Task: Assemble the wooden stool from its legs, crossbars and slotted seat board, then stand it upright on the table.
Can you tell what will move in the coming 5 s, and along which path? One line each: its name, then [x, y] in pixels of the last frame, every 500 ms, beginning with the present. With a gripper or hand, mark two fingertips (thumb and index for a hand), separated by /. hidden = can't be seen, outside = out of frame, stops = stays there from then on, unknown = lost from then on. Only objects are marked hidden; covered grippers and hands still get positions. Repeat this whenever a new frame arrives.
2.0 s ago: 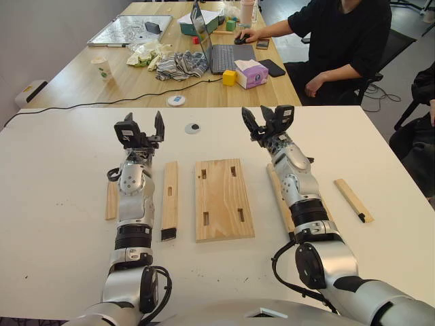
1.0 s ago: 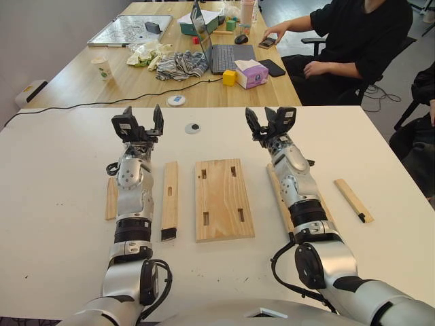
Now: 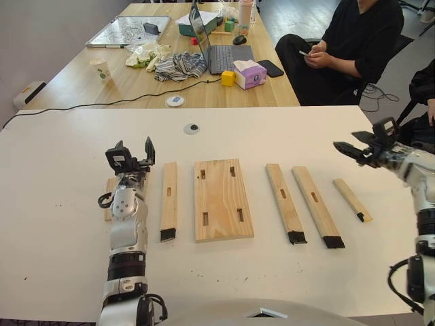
short wooden crossbar with black tape: [353, 200] [353, 200] [353, 200] [353, 200] [307, 165] [261, 129] [224, 103] [216, 112] [214, 114] [195, 133] [172, 156]
left gripper: [122, 140]/[148, 137] [112, 153]/[139, 147] [103, 162]/[129, 153] [102, 170]/[128, 160] [141, 150]/[165, 140] [179, 130]/[202, 120] [209, 111]/[230, 102] [202, 98]/[219, 90] [200, 95]/[211, 90] [181, 116]/[191, 112] [158, 142]/[167, 138]
right gripper: [333, 143]/[351, 133] [336, 187]/[353, 181] [348, 213]/[364, 206] [355, 215]/[366, 209] [311, 183]/[321, 176] [266, 152]/[276, 144] [229, 129]/[239, 119] [224, 136]/[234, 126] [222, 138]/[232, 128] [234, 141]/[244, 130] [248, 145]/[259, 133]

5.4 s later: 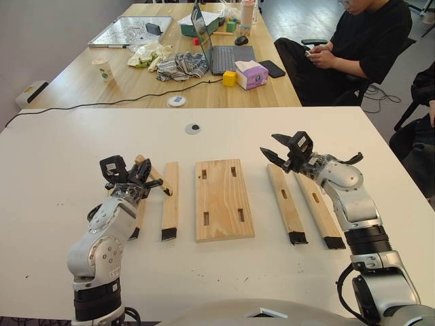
short wooden crossbar with black tape: [154, 175] [151, 176] [148, 176] [160, 173] [169, 172] [168, 174] [167, 175] [167, 175] [155, 110] [191, 81] [203, 85]
wooden leg with black tip: [170, 200] [165, 199] [160, 198] [167, 196] [174, 196] [174, 196] [174, 196] [174, 196] [170, 136] [228, 108] [243, 111]
left gripper: [139, 163]/[148, 159] [137, 165]/[146, 160] [134, 166]/[144, 162] [148, 163]/[158, 159] [160, 162]/[170, 159] [161, 174]/[173, 174] [158, 200]/[180, 200] [158, 211]/[178, 211] [152, 157]/[172, 157] [195, 141]/[206, 139] [209, 142]/[218, 142]
right gripper: [260, 147]/[271, 135] [257, 150]/[268, 138] [255, 154]/[265, 141] [254, 154]/[264, 141] [254, 155]/[264, 141] [255, 158]/[265, 144] [259, 158]/[270, 145] [260, 158]/[271, 145] [266, 150]/[278, 139] [249, 125]/[259, 112] [240, 122]/[250, 99]

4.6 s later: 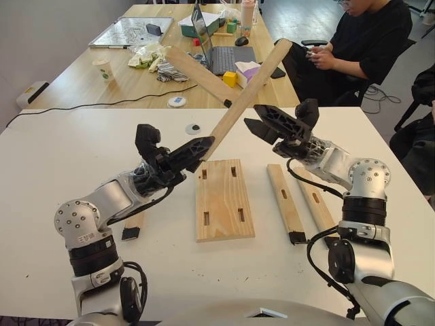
slotted wooden seat board: [224, 199] [224, 199] [224, 199] [224, 199] [224, 199] [224, 199] [222, 193] [219, 182] [217, 171] stops
short wooden crossbar with black tape: [200, 77] [204, 88] [205, 88] [210, 107] [219, 146] [214, 167] [216, 170] [223, 163] [230, 157] [213, 156] [217, 162]
wooden leg with black tip: [243, 104] [243, 113] [243, 113] [246, 127] [255, 153] [249, 166] [250, 169] [257, 165] [264, 162] [246, 153] [251, 159]
smartphone: [311, 52] [309, 50] [309, 50] [309, 50] [308, 50] [317, 63] [318, 70] [314, 72] [310, 75] [338, 27] [347, 56]
left gripper: [206, 139]/[215, 138] [210, 143]/[218, 143] [211, 143]/[219, 141] [204, 147]/[213, 145] [185, 151]/[192, 151] [184, 153]/[191, 153] [186, 154]/[193, 154] [187, 155]/[195, 155] [188, 156]/[196, 156] [184, 160]/[190, 159] [164, 170]/[171, 169]
right gripper: [244, 120]/[254, 106] [239, 123]/[249, 98] [237, 120]/[239, 101] [238, 131]/[241, 116] [241, 157]/[248, 148] [238, 173]/[244, 162] [239, 178]/[245, 165] [245, 177]/[250, 162] [251, 175]/[256, 160] [237, 168]/[246, 149] [241, 175]/[251, 156]
seated person's left-side hand: [313, 50]/[308, 53] [311, 48]/[306, 52] [311, 48]/[307, 52] [311, 49]/[307, 52] [309, 48]/[305, 52] outside outside outside outside [341, 19]/[338, 27] [346, 53]/[341, 56]
seated person's right-side hand: [312, 54]/[307, 57] [311, 53]/[306, 56] [311, 52]/[306, 55] [311, 53]/[307, 56] [311, 54]/[308, 58] [319, 63]/[316, 67] [319, 67]/[316, 72] [313, 69]/[310, 74] [307, 70]/[304, 76] [309, 65]/[309, 72] [349, 56]/[340, 57]
second person's hand: [432, 113]/[434, 126] outside outside outside outside outside outside outside outside [428, 118]/[424, 128] [421, 121]/[417, 131]

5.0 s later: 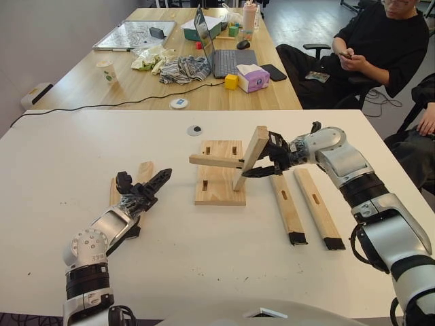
wooden leg with black tip: [317, 206] [317, 206] [317, 206] [317, 147] [316, 74] [307, 49] [291, 56] [275, 64] [238, 55] [184, 93] [163, 136]
smartphone: [347, 56] [343, 51] [342, 52] hidden hidden hidden hidden [339, 47] stops
left gripper: [164, 170]/[171, 169] [153, 166]/[161, 165] [136, 171]/[154, 165] [158, 128]/[178, 126] [191, 72]/[209, 77] [213, 47]/[233, 52] [229, 42]/[252, 45] [244, 37]/[271, 37] [209, 14]/[230, 14] [165, 71]/[178, 68] [156, 131]/[167, 128]
right gripper: [241, 175]/[251, 156] [279, 177]/[289, 160] [300, 198]/[318, 189] [305, 144]/[323, 136] [307, 69]/[322, 61] [300, 50]/[313, 40] [287, 70]/[300, 54] [273, 89]/[287, 68] [275, 95]/[277, 74] [287, 80]/[283, 63] [289, 75]/[286, 60]
seated person's left-side hand: [346, 53]/[341, 56] [342, 48]/[337, 52] [342, 48]/[336, 53] [342, 47]/[337, 51] stops
seated person's right-side hand: [349, 56]/[340, 57] [346, 51]/[338, 53] [345, 49]/[337, 55] [350, 48]/[341, 54] [355, 48]/[347, 53] [355, 48]/[347, 52] [351, 48]/[343, 52] [347, 48]/[339, 52] stops
second person's hand: [421, 121]/[417, 131] [419, 118]/[415, 128] [419, 118]/[415, 128] outside outside outside outside [423, 109]/[420, 120] outside outside outside

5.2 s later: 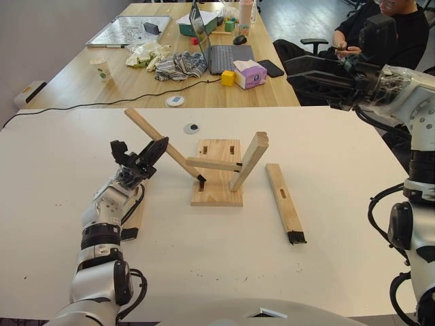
short wooden crossbar with black tape: [215, 164] [215, 164] [215, 164] [213, 165] [209, 168] [212, 167] [216, 167] [220, 168] stops
wooden leg with black tip: [249, 162] [249, 162] [249, 162] [248, 162] [246, 163] [248, 163] [252, 162] [256, 161] stops
wooden leg with black tip: [164, 145] [168, 150] [171, 155] [169, 156] [168, 160] [176, 160] [183, 160] [187, 163] [191, 165] stops
smartphone: [339, 48] hidden hidden hidden [338, 58] [342, 58] [345, 58] hidden hidden hidden [339, 57]
left gripper: [157, 139]/[168, 137] [162, 145]/[173, 150] [167, 151]/[178, 162] [166, 152]/[177, 165] [166, 157]/[178, 171] [173, 157]/[184, 171] [181, 163]/[191, 179] [189, 183]/[196, 200] [197, 203]/[201, 221] [163, 169]/[171, 189] [142, 135]/[154, 144]
right gripper: [287, 77]/[283, 62] [280, 91]/[278, 76] [274, 104]/[272, 89] [271, 109]/[270, 94] [271, 112]/[270, 97] [270, 115]/[269, 101] [269, 108]/[270, 94] [266, 85]/[271, 71] [264, 62]/[273, 49] [285, 124]/[295, 113] [253, 187]/[264, 177]
seated person's left-side hand: [343, 45]/[337, 50] [333, 54]/[324, 60] [323, 64]/[310, 71] [319, 70]/[306, 76] [335, 54]/[328, 62] [342, 51]/[335, 59] [345, 52]/[338, 59] outside outside [346, 51]/[338, 56] [343, 51]/[335, 59]
seated person's right-side hand: [347, 49]/[336, 52] outside outside outside [349, 58]/[339, 61] [350, 58]/[341, 61] [351, 58]/[343, 61] outside outside outside [346, 55]/[336, 60]
second person's hand: outside outside outside [427, 102]/[427, 112] [426, 103]/[426, 114] [429, 108]/[428, 118] [431, 112]/[430, 122] outside outside outside [423, 119]/[420, 130]

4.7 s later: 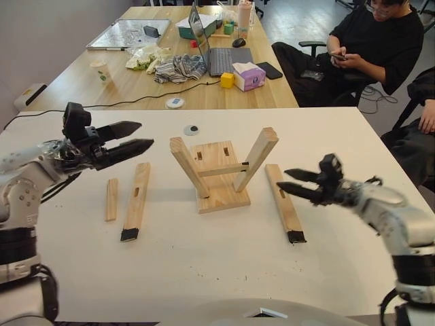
slotted wooden seat board: [221, 176] [221, 176] [217, 181] [233, 198] [230, 198] [224, 192] [218, 191] stops
short wooden crossbar with black tape: [223, 169] [223, 169] [227, 173] [269, 163] [265, 162] [223, 138] stops
wooden leg with black tip: [257, 160] [257, 160] [260, 157] [260, 137] [256, 137] [242, 127] [249, 131] stops
wooden leg with black tip: [190, 167] [190, 167] [195, 176] [287, 175] [284, 174] [203, 143] [195, 129] stops
wooden leg with black tip: [285, 203] [285, 203] [285, 203] [288, 202] [286, 201] [293, 200] stops
short plain wooden crossbar: [112, 199] [112, 199] [112, 199] [112, 199] [112, 199] [112, 199] [112, 199] [112, 199] [112, 199] [111, 198] [149, 105]
left gripper: [141, 124]/[154, 141] [142, 142]/[155, 146] [141, 140]/[154, 143] [161, 173]/[177, 184] [168, 157]/[186, 165] [182, 183]/[195, 199] [176, 179]/[190, 196] [116, 196]/[137, 198] [102, 202]/[120, 200] [102, 203]/[116, 202] [138, 111]/[154, 117]
right gripper: [276, 183]/[285, 171] [238, 190]/[250, 181] [237, 182]/[249, 179] [255, 168]/[266, 152] [289, 214]/[288, 198] [257, 203]/[260, 188] [251, 200]/[256, 186] [266, 192]/[273, 178] [272, 184]/[280, 171] [276, 176]/[285, 164] [258, 88]/[271, 83]
seated person's left-side hand: [342, 52]/[334, 59] [343, 51]/[335, 59] [342, 51]/[334, 59] [344, 50]/[336, 57] [319, 62]/[309, 71] [323, 66]/[317, 74] [322, 65]/[313, 71] [322, 65]/[314, 72] [322, 67]/[314, 74] [322, 69]/[313, 76] outside

